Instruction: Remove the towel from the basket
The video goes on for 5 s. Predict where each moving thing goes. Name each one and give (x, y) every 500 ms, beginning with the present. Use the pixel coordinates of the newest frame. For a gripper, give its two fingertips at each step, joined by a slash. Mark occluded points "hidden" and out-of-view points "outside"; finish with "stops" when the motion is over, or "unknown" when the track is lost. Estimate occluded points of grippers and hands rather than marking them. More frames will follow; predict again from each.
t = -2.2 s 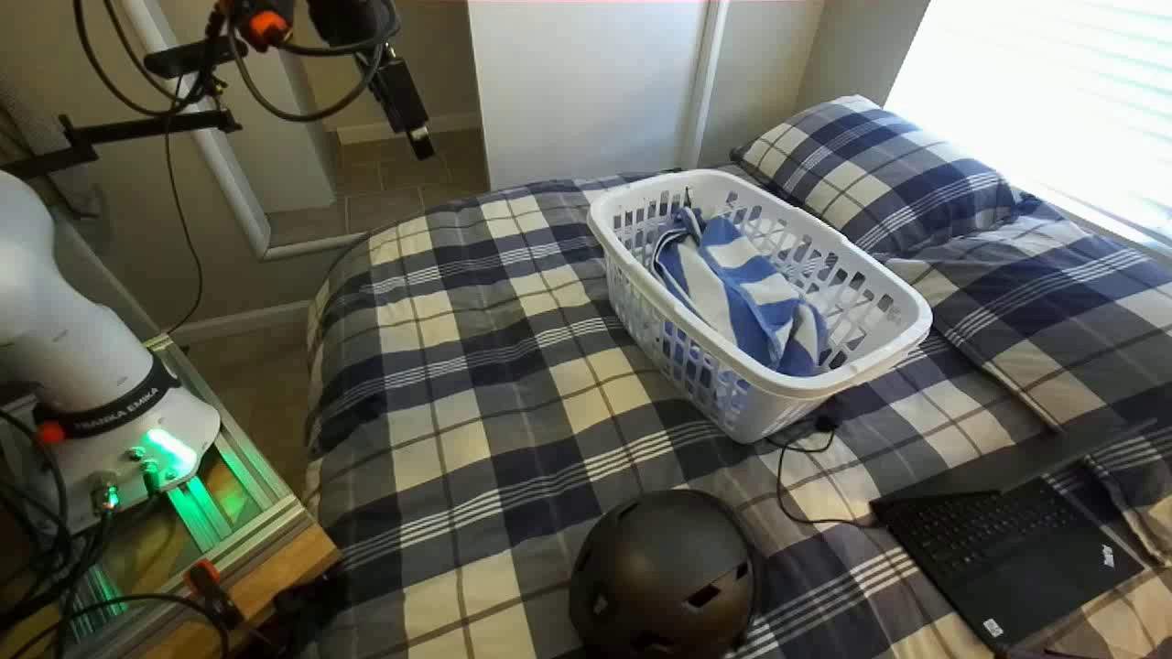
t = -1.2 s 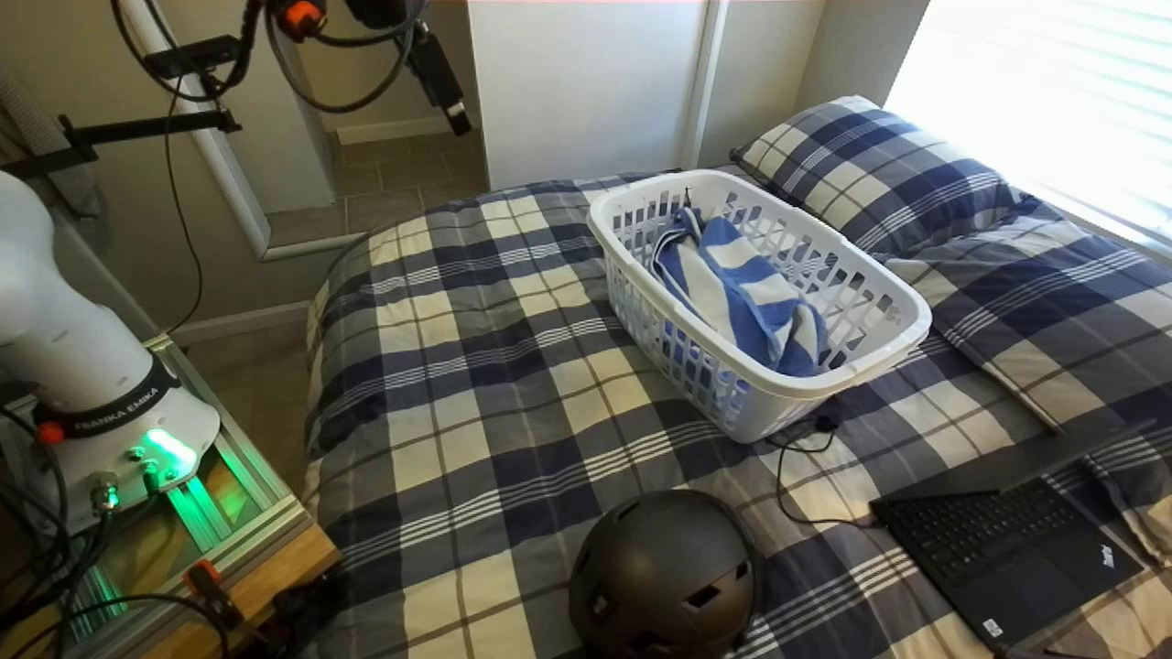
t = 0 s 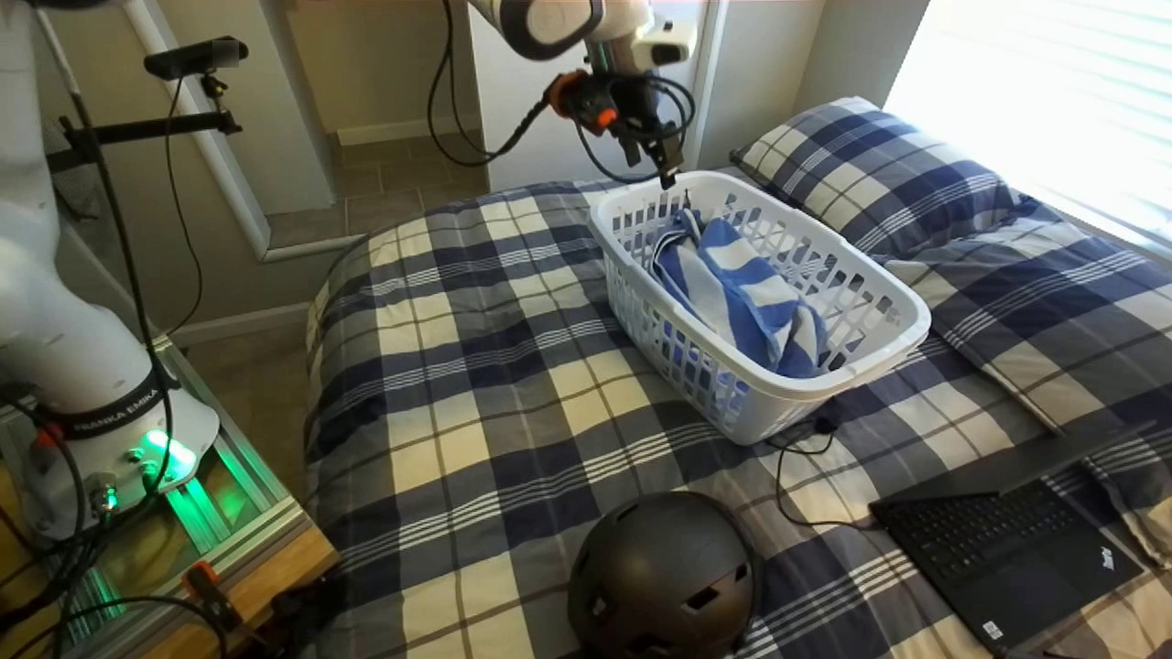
gripper: (670, 185)/(638, 165) (689, 209)/(658, 188) (690, 213)/(659, 191) (695, 247)/(663, 226) (703, 268)/(670, 249) (707, 284)/(673, 265) (707, 292)/(670, 275) (694, 309)/(658, 292) (705, 313)/(666, 300) (710, 309)/(672, 300) (702, 311)/(684, 307)

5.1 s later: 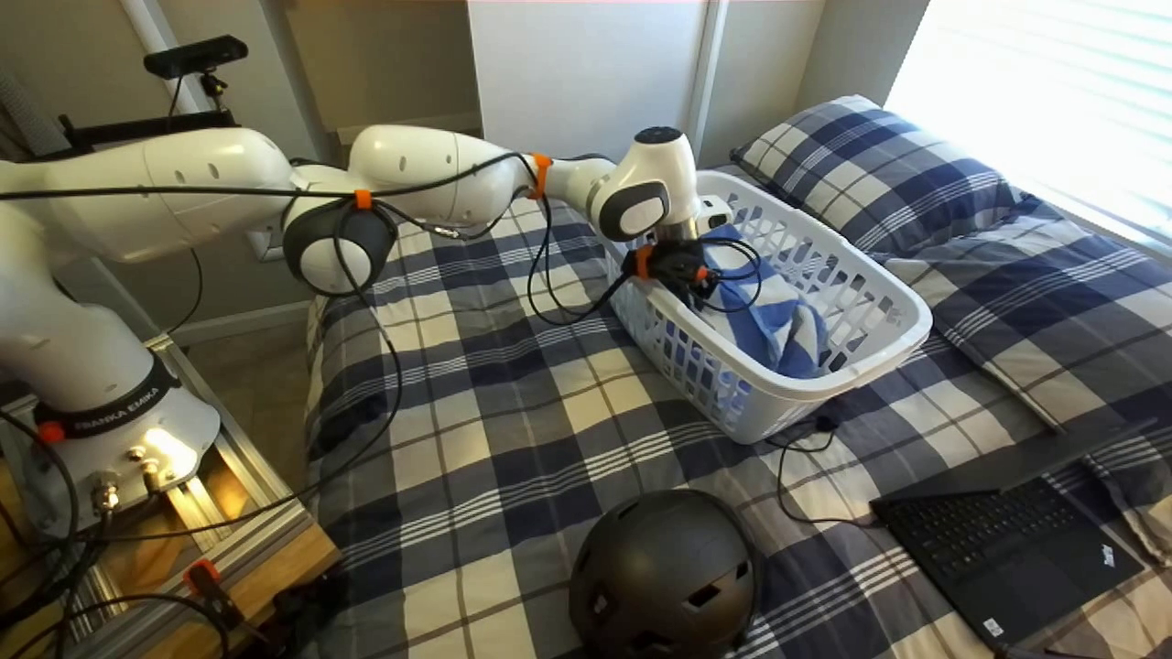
blue and white striped towel: (738, 304) (735, 301) (732, 298) (728, 294) (719, 284) (714, 280) (706, 272) (691, 256) (676, 236) (665, 221) (654, 215)
gripper: (700, 311)/(687, 309) (693, 300)/(691, 300) (674, 254)/(672, 254) (659, 219)/(657, 218) (624, 184)/(621, 183) (612, 173)/(609, 172) (599, 146)/(596, 145) (575, 92)/(572, 93) (559, 53)/(556, 54) (548, 25)/(546, 26) (525, 28)/(523, 29)

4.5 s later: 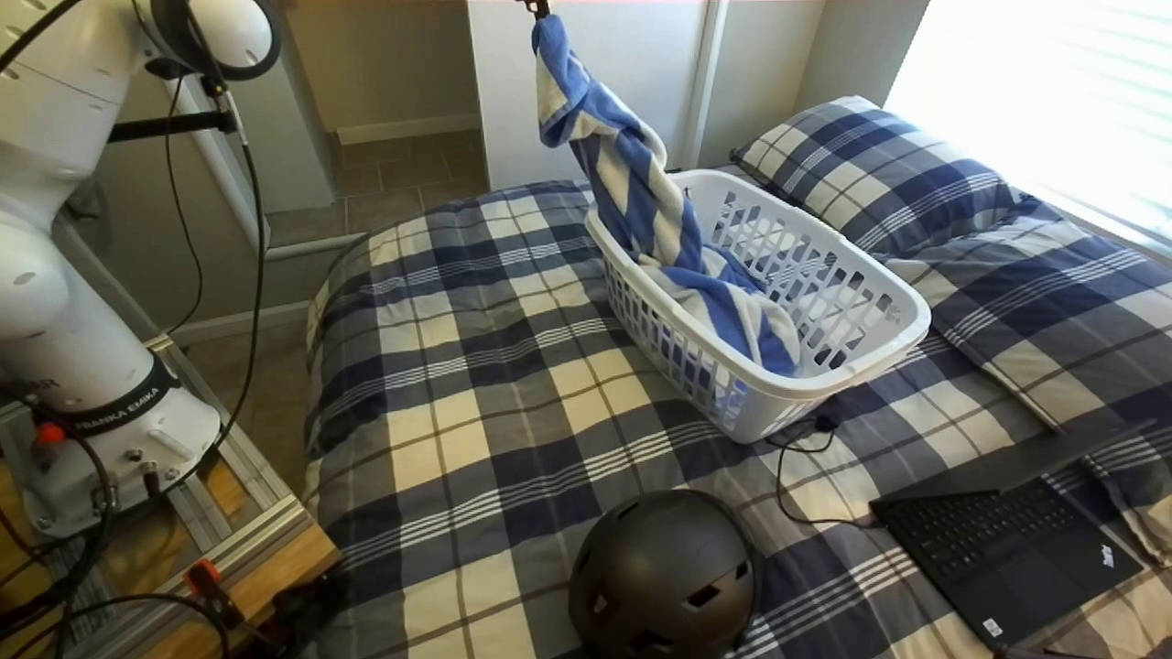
blue and white striped towel: (665, 220) (653, 215) (615, 200) (560, 194) (545, 201) (586, 262) stops
gripper: (548, 26)/(546, 26) (520, 27)/(517, 28) (429, 1)/(427, 2) outside outside outside outside/(489, 3) (575, 61)/(541, 67) (570, 52)/(537, 58) (600, 89)/(565, 99) (640, 158)/(606, 173)

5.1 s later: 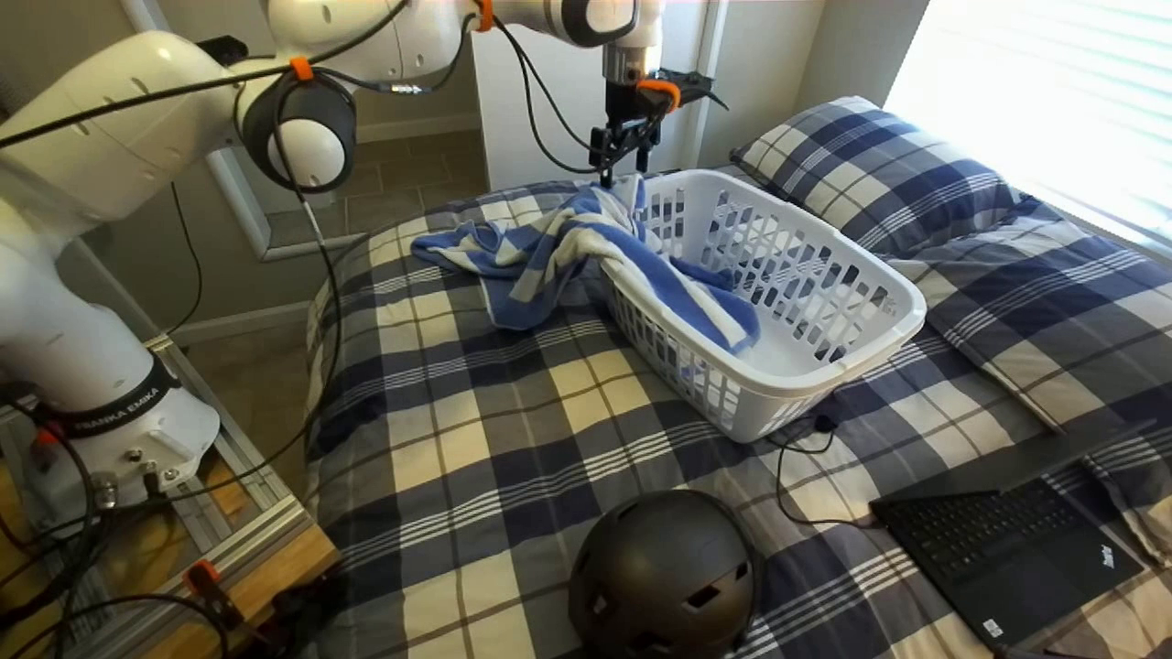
gripper: (642, 172)/(608, 187) (635, 209)/(606, 224) (640, 225)/(613, 240) (646, 236)/(620, 253) (625, 249)/(611, 257) (604, 188)/(604, 188) (584, 118)/(583, 118) (632, 147)/(617, 157) (636, 199)/(611, 215) (631, 230)/(616, 240) (623, 248)/(620, 249)

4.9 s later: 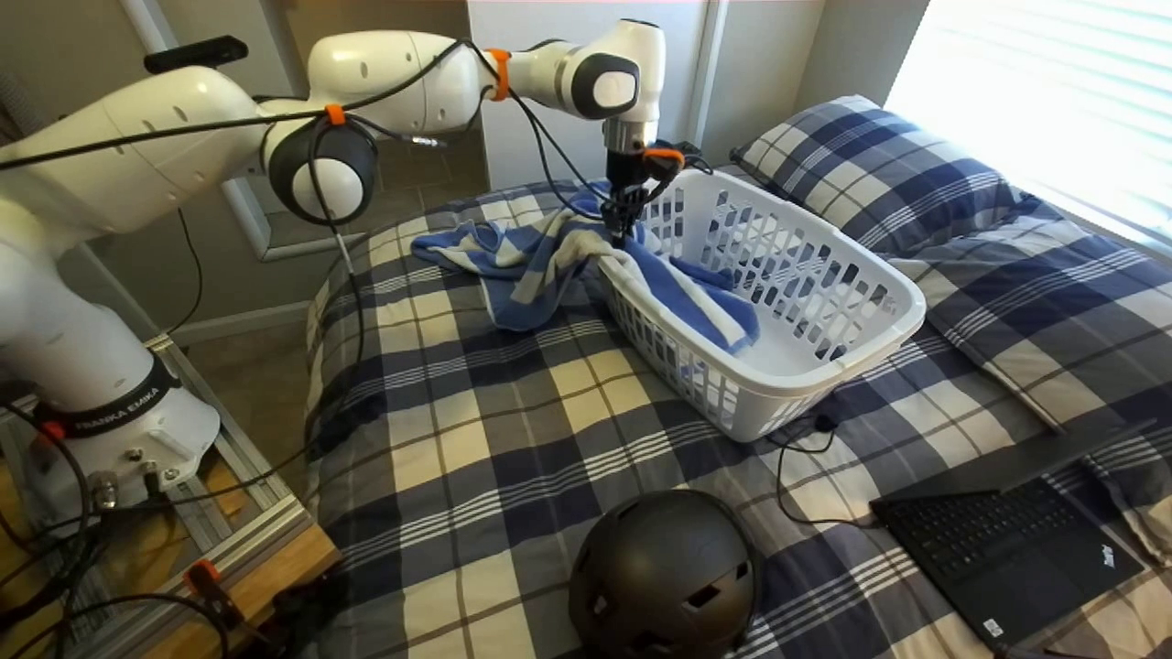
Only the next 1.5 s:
blue and white striped towel: (586, 262) (585, 254) (571, 227) (538, 203)
gripper: (626, 245)/(620, 249) (611, 229)/(610, 230) (551, 137)/(549, 137) (486, 72)/(485, 72)

